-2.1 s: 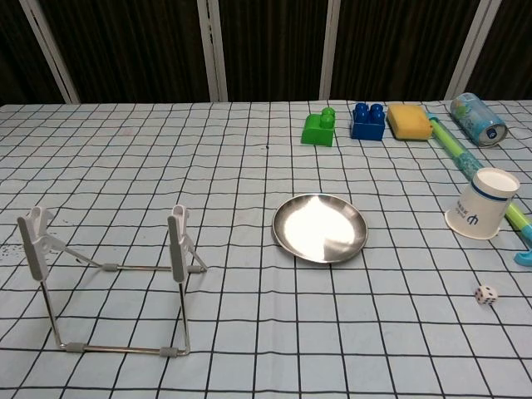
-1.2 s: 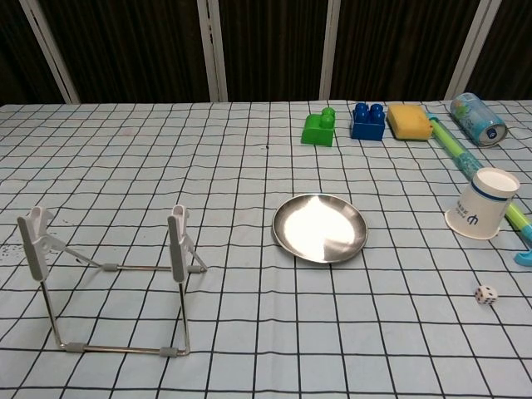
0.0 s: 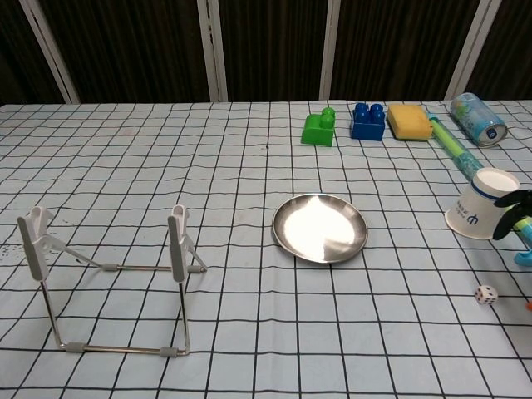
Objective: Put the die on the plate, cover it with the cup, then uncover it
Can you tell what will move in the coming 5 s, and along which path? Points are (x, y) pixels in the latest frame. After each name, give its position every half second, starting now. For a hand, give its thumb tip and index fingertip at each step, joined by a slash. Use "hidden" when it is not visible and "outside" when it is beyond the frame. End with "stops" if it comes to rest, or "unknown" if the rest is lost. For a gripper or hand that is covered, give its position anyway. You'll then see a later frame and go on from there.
robot hand with orange thumb: (528, 306)/(496, 238) (509, 312)/(483, 250) (498, 301)/(483, 258) (491, 306)/(478, 267) (479, 303)/(468, 267) (477, 303)/(467, 268) (476, 301)/(468, 270) (476, 298)/(470, 276) (481, 300)/(475, 279) (488, 301)/(483, 281) (487, 300)/(485, 283)

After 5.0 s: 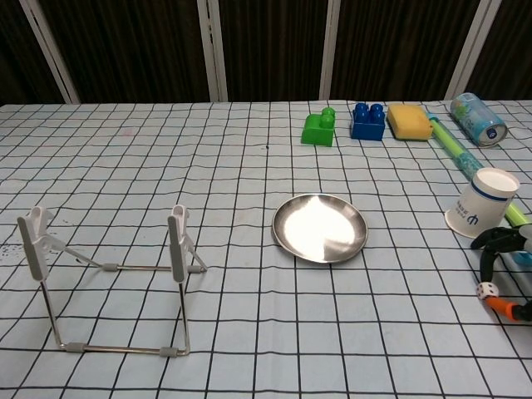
white die: (487, 292) (485, 286) (476, 219) (382, 191) (312, 208) (312, 222) (320, 221) stops
robot hand with orange thumb: (487, 300)/(485, 283) (485, 294)/(485, 277) (475, 228)/(476, 209) (382, 199)/(381, 181) (311, 214)/(310, 199) (312, 231)/(309, 210) (325, 239)/(316, 194) (354, 212)/(337, 149) (485, 183)/(463, 117) (507, 202)/(488, 150) (510, 209)/(500, 170)

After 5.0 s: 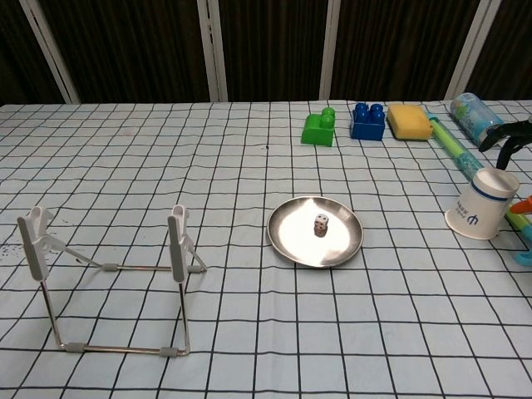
white paper cup: (482, 204) (478, 206) (476, 205) (471, 204) (423, 201) (347, 198) (314, 204) (309, 207) (319, 217) (307, 230) (297, 216)
round metal plate: (315, 232) (315, 232) (315, 232) (315, 232) (315, 232) (315, 232) (315, 232) (315, 232) (321, 237) (319, 248) (308, 240)
robot hand with orange thumb: (510, 209)/(500, 170) (499, 208)/(495, 172) (488, 203)/(487, 170) (482, 200)/(482, 169) (434, 197)/(434, 165) (356, 193)/(356, 161) (322, 200)/(323, 167) (316, 203)/(317, 171) (328, 214)/(325, 180) (316, 228)/(312, 191) (303, 214)/(304, 179)

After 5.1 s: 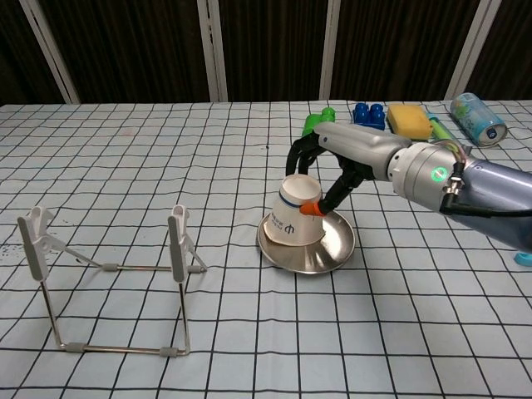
white paper cup: (295, 212) (309, 201) (330, 202) (326, 217) (297, 203) (321, 182) (348, 167) (400, 158) (450, 170) (475, 174) (479, 182)
round metal plate: (306, 238) (313, 228) (326, 223) (325, 226) (299, 218) (310, 207) stops
robot hand with orange thumb: (301, 209)/(303, 175) (315, 199)/(317, 166) (337, 202)/(336, 168) (330, 221)/(327, 183) (297, 206)/(298, 169) (321, 184)/(324, 150) (352, 169)/(355, 132) (402, 160)/(406, 126) (453, 172)/(457, 139) (477, 175)/(482, 142) (479, 183)/(484, 150)

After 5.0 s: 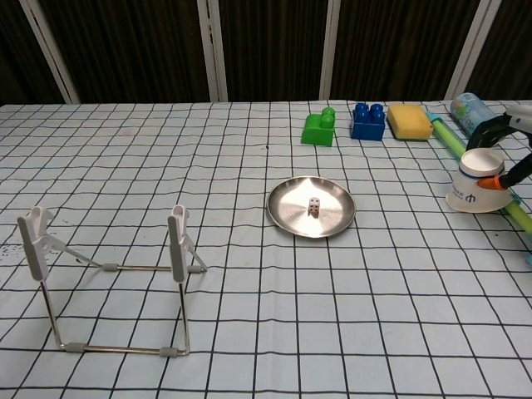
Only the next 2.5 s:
white paper cup: (479, 182) (465, 181) (460, 178) (459, 182) (460, 190) (460, 190)
robot hand with orange thumb: (479, 183)/(484, 150) (465, 180)/(471, 149) (461, 178)/(467, 146) (462, 189)/(459, 154) (478, 202)/(458, 152) (495, 193)/(470, 131)

